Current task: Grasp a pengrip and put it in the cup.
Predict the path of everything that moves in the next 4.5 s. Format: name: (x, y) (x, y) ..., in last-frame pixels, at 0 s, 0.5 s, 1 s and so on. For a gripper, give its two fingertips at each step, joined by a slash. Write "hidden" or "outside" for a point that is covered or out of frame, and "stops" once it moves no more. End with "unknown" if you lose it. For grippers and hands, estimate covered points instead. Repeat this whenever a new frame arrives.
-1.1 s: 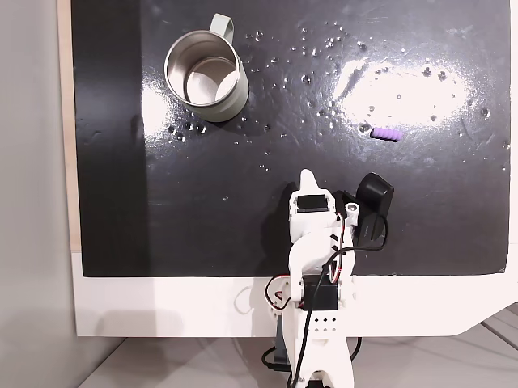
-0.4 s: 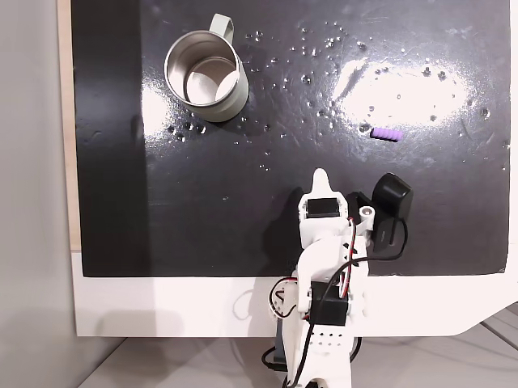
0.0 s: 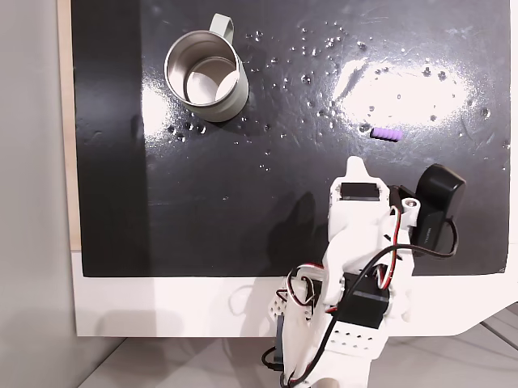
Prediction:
purple pen grip: (387, 134) hidden (387, 134) (387, 134) (388, 134) (389, 133) (370, 91) hidden hidden hidden
gripper: (354, 171)/(355, 166) (376, 159)/(382, 131) (390, 156)/(399, 124) (388, 149)/(396, 120) (391, 140)/(394, 126) (393, 140)/(394, 140) (376, 99)/(376, 99) (258, 77)/(258, 77) (215, 68)/(215, 68) (213, 71)/(203, 27)

